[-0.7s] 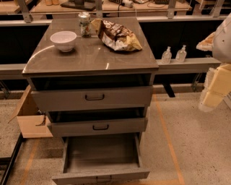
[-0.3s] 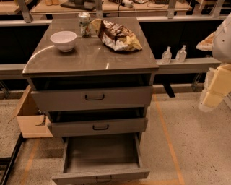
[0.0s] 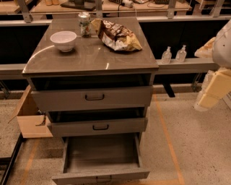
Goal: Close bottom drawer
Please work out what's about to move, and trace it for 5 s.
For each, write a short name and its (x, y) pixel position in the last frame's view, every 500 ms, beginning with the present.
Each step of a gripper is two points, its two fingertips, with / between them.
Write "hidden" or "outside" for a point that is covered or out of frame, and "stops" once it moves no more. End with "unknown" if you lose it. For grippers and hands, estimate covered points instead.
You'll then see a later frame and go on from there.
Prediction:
robot gripper with yellow fingers: (195, 54)/(197, 108) (178, 88)/(178, 112) (167, 107)/(167, 118) (159, 118)/(159, 126) (151, 130)/(151, 133) (145, 150)/(145, 153) (136, 163)/(136, 166) (131, 165)/(131, 168) (130, 167)/(130, 170) (131, 168)/(131, 171) (131, 170)/(131, 173)

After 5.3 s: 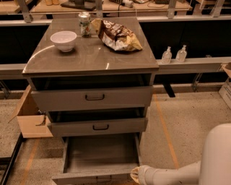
gray drawer with black handle: (102, 160) (102, 160) (102, 160) (102, 160) (102, 160) (102, 156) (101, 151) (101, 147) (101, 143) (101, 141) (101, 139)
robot gripper with yellow fingers: (131, 173)/(131, 175) (130, 175)/(130, 178) (129, 176)/(129, 178) (130, 176)/(129, 178) (130, 175)/(129, 177) (130, 168)/(129, 170) (130, 162)/(129, 163) (128, 156)/(127, 157) (126, 150)/(125, 151) (125, 145)/(123, 147) (124, 143)/(122, 145)

